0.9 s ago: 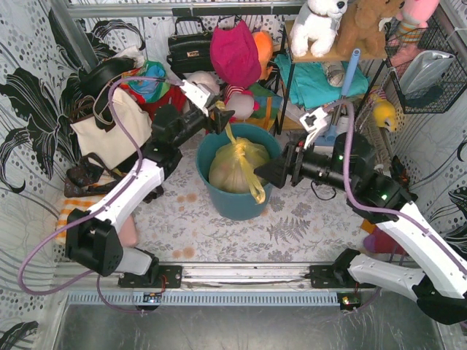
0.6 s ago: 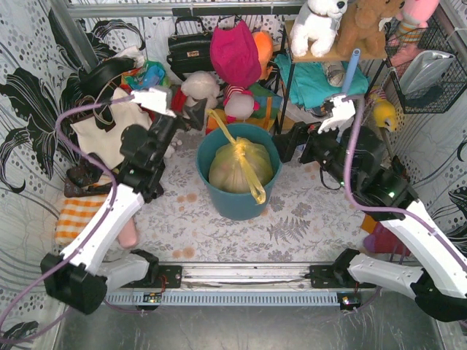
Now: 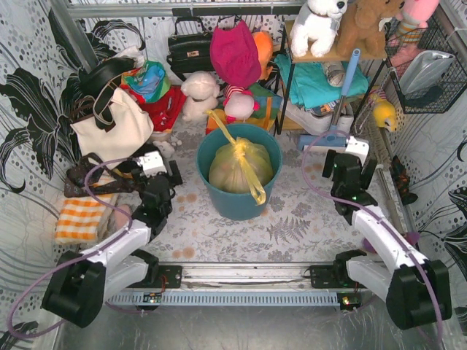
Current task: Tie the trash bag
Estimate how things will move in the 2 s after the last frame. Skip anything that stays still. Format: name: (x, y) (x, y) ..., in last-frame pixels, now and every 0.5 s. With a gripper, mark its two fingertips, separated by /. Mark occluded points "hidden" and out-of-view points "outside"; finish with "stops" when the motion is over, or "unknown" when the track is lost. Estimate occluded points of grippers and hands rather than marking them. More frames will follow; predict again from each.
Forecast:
robot's right gripper: (335, 164)/(362, 170) (337, 178)/(362, 184) (328, 169)/(352, 172) (324, 169)/(348, 171) (324, 169)/(349, 170)

